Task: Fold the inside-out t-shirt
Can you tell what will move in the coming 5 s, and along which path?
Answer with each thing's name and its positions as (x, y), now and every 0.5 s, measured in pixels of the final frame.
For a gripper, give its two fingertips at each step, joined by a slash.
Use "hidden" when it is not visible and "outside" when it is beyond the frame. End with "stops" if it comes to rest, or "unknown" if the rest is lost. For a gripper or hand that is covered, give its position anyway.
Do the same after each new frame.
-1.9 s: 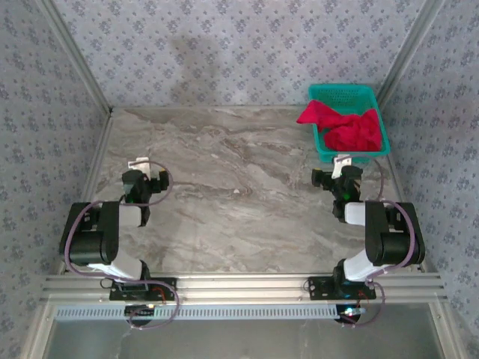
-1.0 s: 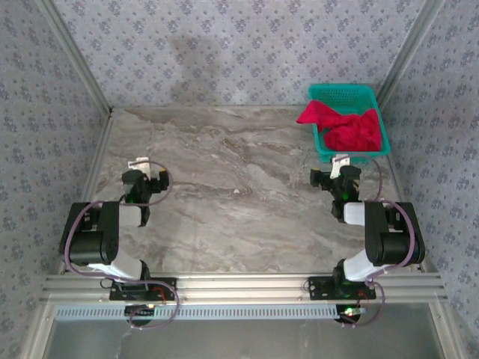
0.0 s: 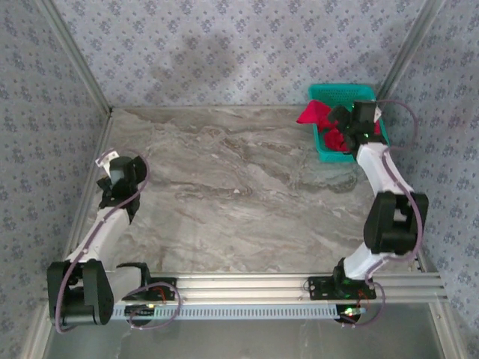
red t-shirt: (346, 128) (346, 128) (343, 127) (325, 126) (279, 149) (248, 163) (248, 163) (248, 163) (236, 160) (221, 157) (217, 160)
robot's left gripper: (109, 176)/(134, 161) (111, 190)/(133, 172) (116, 184)/(139, 167) (120, 182)/(142, 167) (123, 182)/(145, 167) (144, 182)/(165, 170) (205, 190)/(222, 185) (214, 182)/(216, 181) (198, 159)/(198, 159) (133, 118)/(133, 118) (147, 135)/(165, 125)
robot's right gripper: (336, 114)/(354, 133) (337, 127)/(345, 141) (349, 127)/(349, 127) (333, 79)/(334, 79) (286, 50)/(287, 50) (260, 119)/(283, 129) (261, 171)/(280, 175) (261, 182)/(274, 185) (275, 157)/(276, 157) (311, 119)/(312, 119) (300, 130)/(317, 140)

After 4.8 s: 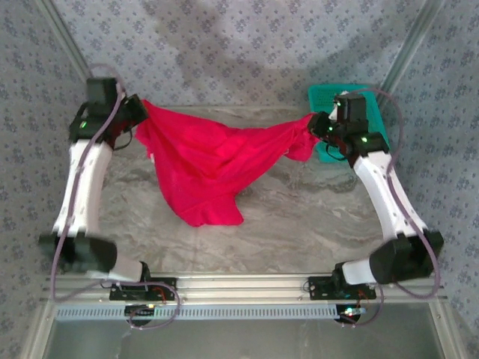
red t-shirt: (216, 159) (218, 161) (219, 163) (219, 162) (218, 156) (204, 155) (197, 156) (217, 123) (204, 168) (208, 178) (210, 185)
robot's left gripper: (140, 110)/(141, 109) (150, 174)/(166, 165) (166, 210)/(181, 199) (182, 205)/(185, 203) (165, 162)/(165, 162) (111, 100)/(111, 100) (129, 63)/(129, 63) (119, 74)/(119, 74) (143, 100)/(143, 100) (146, 136)/(160, 127) (137, 165)/(150, 154)
robot's right gripper: (312, 123)/(314, 124) (272, 161)/(290, 165) (278, 169)/(294, 173) (279, 163)/(291, 167) (288, 153)/(288, 154) (292, 123)/(292, 123) (302, 128)/(303, 128) (314, 134)/(315, 135) (269, 194)/(280, 193) (245, 160)/(258, 159) (227, 157)/(236, 158)

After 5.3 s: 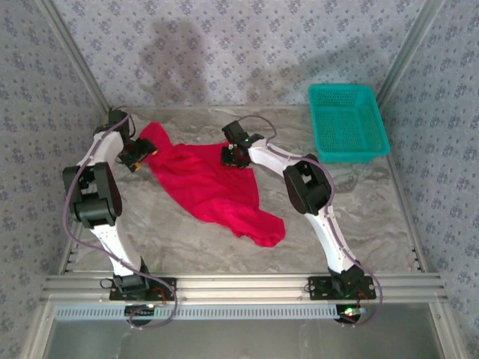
red t-shirt: (210, 185) (210, 185) (223, 169) (197, 158) (172, 147) (185, 144) (196, 141) (202, 139) (199, 147) (214, 138) (215, 143)
robot's left gripper: (141, 165)/(153, 154) (152, 160)/(152, 160) (139, 138)/(139, 138) (71, 74)/(71, 74) (43, 73)/(43, 73) (63, 79)/(63, 79) (73, 82)/(73, 82) (61, 77)/(61, 77) (83, 70)/(83, 70) (115, 92)/(117, 91) (129, 157)/(145, 145)
robot's right gripper: (225, 161)/(231, 162) (228, 160)/(228, 160) (232, 132)/(233, 132) (249, 86)/(250, 86) (277, 69)/(278, 69) (313, 82)/(313, 83) (310, 81)/(311, 81) (333, 74)/(334, 74) (311, 67)/(312, 67) (303, 77)/(305, 77) (274, 143)/(292, 146)

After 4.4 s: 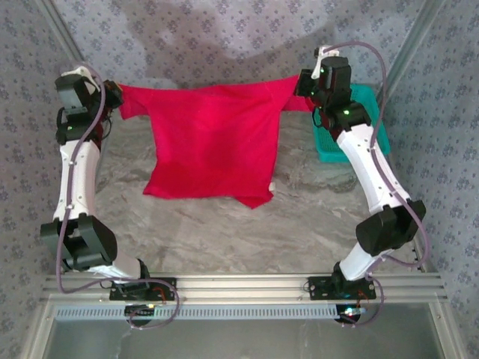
red t-shirt: (214, 138) (215, 142) (216, 146) (217, 150) (217, 150) (217, 150) (212, 146) (214, 170) (215, 181) (216, 181) (219, 165)
robot's left gripper: (115, 86)/(115, 86) (126, 149)/(143, 137) (150, 196)/(164, 187) (146, 197)/(160, 187) (149, 188)/(158, 180) (151, 181)/(151, 181) (137, 156)/(137, 156) (150, 191)/(150, 191) (147, 179)/(156, 169) (172, 165)/(181, 156) (177, 141)/(185, 133)
robot's right gripper: (305, 73)/(306, 73) (278, 134)/(296, 137) (257, 192)/(271, 191) (256, 200)/(270, 199) (252, 195)/(266, 194) (258, 191)/(259, 190) (266, 164)/(267, 164) (285, 202)/(286, 202) (270, 176)/(283, 178) (249, 161)/(259, 163) (264, 133)/(273, 136)

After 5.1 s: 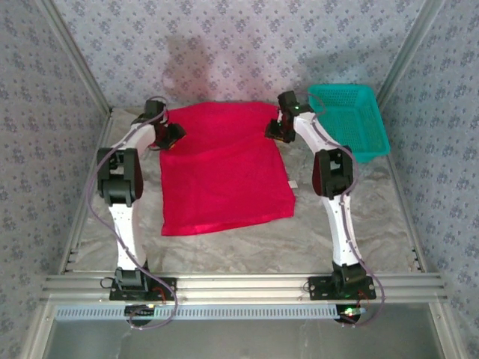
robot's left gripper: (174, 143)/(183, 136) (167, 181)/(178, 174) (162, 194)/(174, 187) (161, 197)/(174, 189) (161, 197)/(174, 189) (161, 197)/(173, 190) (188, 190)/(204, 188) (220, 202)/(236, 214) (216, 197)/(224, 203) (199, 192)/(199, 192) (201, 187)/(201, 187)
robot's right gripper: (268, 137)/(278, 139) (253, 205)/(266, 200) (245, 216)/(259, 209) (244, 217)/(256, 212) (246, 218)/(253, 215) (252, 216)/(253, 216) (251, 204)/(252, 204) (254, 194)/(254, 194) (261, 188)/(262, 188) (265, 181)/(265, 181) (237, 211)/(260, 203)

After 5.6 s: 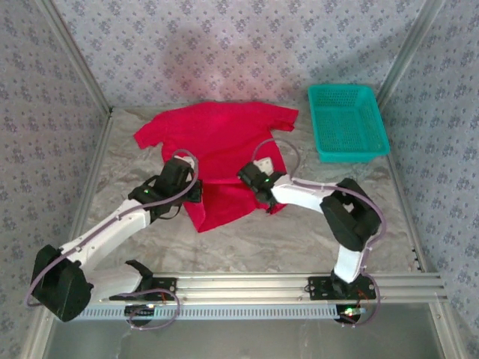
red t-shirt: (222, 158) (235, 159) (245, 164) (246, 163) (242, 159) (238, 147) (238, 153) (245, 175) (246, 180) (247, 186) (248, 189)
robot's left gripper: (199, 186)/(199, 186) (221, 183)/(221, 183) (240, 172)/(240, 172) (251, 163)/(251, 163) (260, 142)/(260, 142) (271, 126)/(271, 126) (224, 117)/(224, 117) (179, 150)/(179, 150) (180, 174)/(180, 174) (185, 170)/(185, 170) (160, 150)/(160, 150)
robot's right gripper: (271, 185)/(275, 184) (309, 181)/(310, 181) (310, 177)/(314, 178) (296, 191)/(305, 192) (248, 175)/(259, 179) (224, 148)/(244, 157) (244, 164)/(244, 164) (264, 140)/(265, 140) (268, 141)/(269, 141) (242, 162)/(259, 160) (248, 125)/(249, 125)

